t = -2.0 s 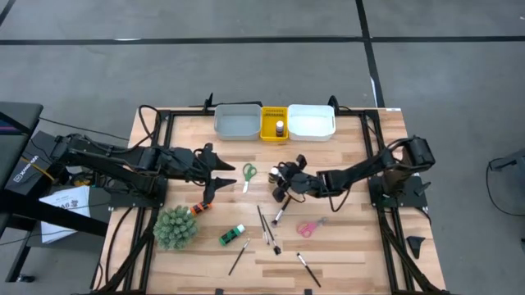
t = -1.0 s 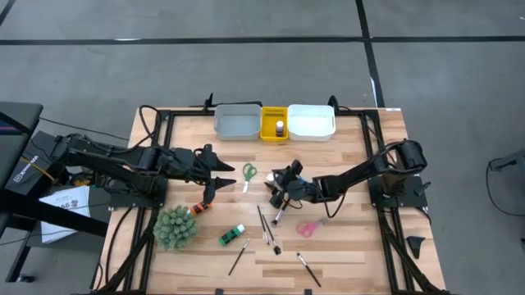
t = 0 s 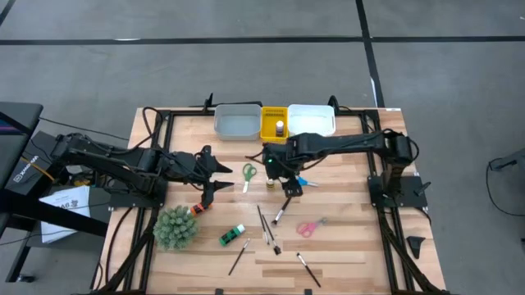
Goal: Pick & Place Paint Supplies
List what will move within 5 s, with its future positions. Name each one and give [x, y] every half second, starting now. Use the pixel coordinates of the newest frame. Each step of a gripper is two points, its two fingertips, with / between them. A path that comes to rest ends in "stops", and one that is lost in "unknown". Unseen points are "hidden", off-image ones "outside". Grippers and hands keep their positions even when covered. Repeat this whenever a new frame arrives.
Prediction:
yellow paint bottle with white cap: [271, 181] [271, 181] [271, 181] [271, 181] [271, 181] [271, 181] [271, 181] [271, 181] [271, 181] [271, 170] [271, 134]
robot's right gripper: [283, 187]/[280, 174] [277, 180]/[274, 167] [271, 185]/[269, 172] [272, 186]/[270, 173] [269, 183]/[268, 169] [269, 183]/[268, 170] [270, 185]/[269, 172] [269, 184]/[269, 171] [271, 182]/[271, 176] [273, 177]/[273, 171] [271, 135]/[273, 130]

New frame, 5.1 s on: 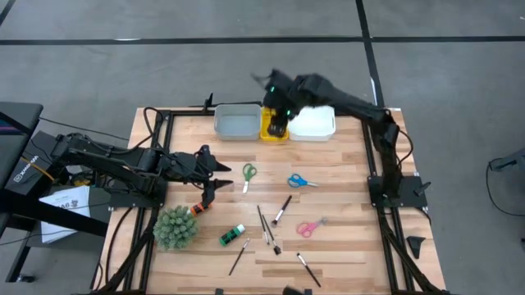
yellow paint bottle with white cap: [272, 125] [276, 91] [274, 89] [276, 103] [278, 109] [278, 111] [279, 114] stops
robot's left gripper: [231, 170]/[233, 181] [231, 162]/[234, 172] [233, 157]/[236, 167] stops
robot's right gripper: [273, 124]/[275, 119] [280, 85]/[283, 81] [276, 84]/[280, 81] [279, 96]/[283, 93] [278, 103]/[281, 100] [277, 105]/[280, 102] [279, 111]/[282, 107] [279, 115]/[282, 112] [277, 116]/[282, 110] [276, 103]/[283, 95] [302, 103]/[303, 102]

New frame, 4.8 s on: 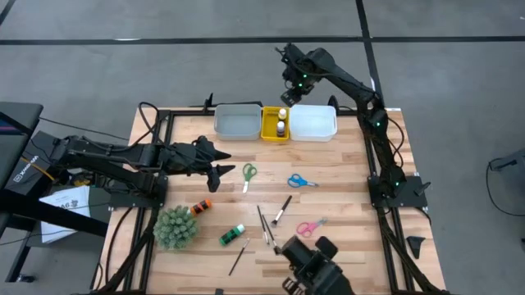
robot's left gripper: [232, 156]/[235, 166] [232, 156]/[235, 166] [232, 157]/[235, 166] [232, 157]/[235, 166] [232, 157]/[236, 166] [232, 157]/[236, 166] [230, 156]/[234, 166] [232, 157]/[235, 166] [252, 155]/[256, 165] [260, 172]/[263, 180] [250, 168]/[253, 173]
robot's right gripper: [294, 100]/[299, 96] [300, 112]/[300, 112] [295, 116]/[295, 116] [292, 115]/[292, 115] [290, 115]/[290, 115] [298, 108]/[298, 108] [307, 95]/[307, 95] [327, 110]/[329, 108] [339, 113]/[344, 107] stops

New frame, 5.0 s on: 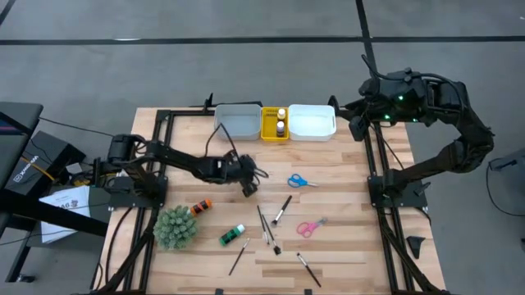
robot's left gripper: [250, 168]/[253, 173] [240, 171]/[245, 172] [240, 171]/[243, 171] [260, 164]/[262, 164] [248, 167]/[251, 166] [244, 169]/[246, 169] [244, 171]/[245, 171] [243, 172]/[244, 172] [239, 174]/[242, 173] stops

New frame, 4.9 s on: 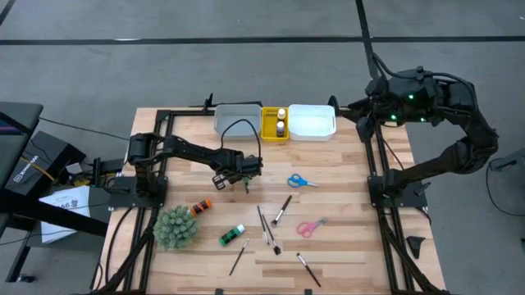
green scissors: [246, 178] [244, 179] [239, 156] [234, 134] [233, 123] [234, 121] [236, 118] [236, 118] [235, 119] [236, 116] [240, 121]
robot's left gripper: [238, 176]/[240, 175] [238, 176]/[238, 176] [246, 160]/[246, 160] [247, 124]/[247, 124] [237, 110]/[237, 110] [247, 104]/[247, 104] [245, 112]/[245, 112] [241, 115]/[241, 115] [239, 114]/[240, 115] [239, 106]/[239, 107] [239, 106]/[240, 108]
robot's right gripper: [343, 114]/[348, 107] [344, 114]/[349, 106] [344, 113]/[349, 106] [344, 112]/[350, 105] [345, 106]/[352, 100] [347, 100]/[354, 96] [345, 101]/[352, 96] stops

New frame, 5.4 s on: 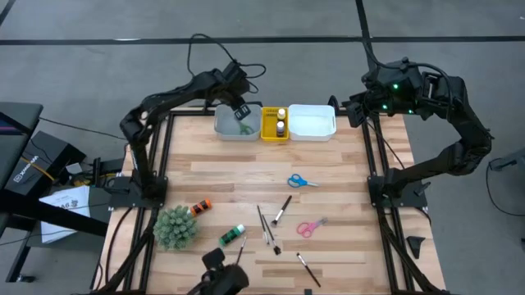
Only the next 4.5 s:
robot's left gripper: [240, 101]/[242, 104] [244, 114]/[245, 117] [232, 151]/[235, 158] [222, 179]/[227, 194] [203, 191]/[209, 208] [205, 196]/[212, 213] [205, 198]/[211, 211] [206, 199]/[211, 210] stops

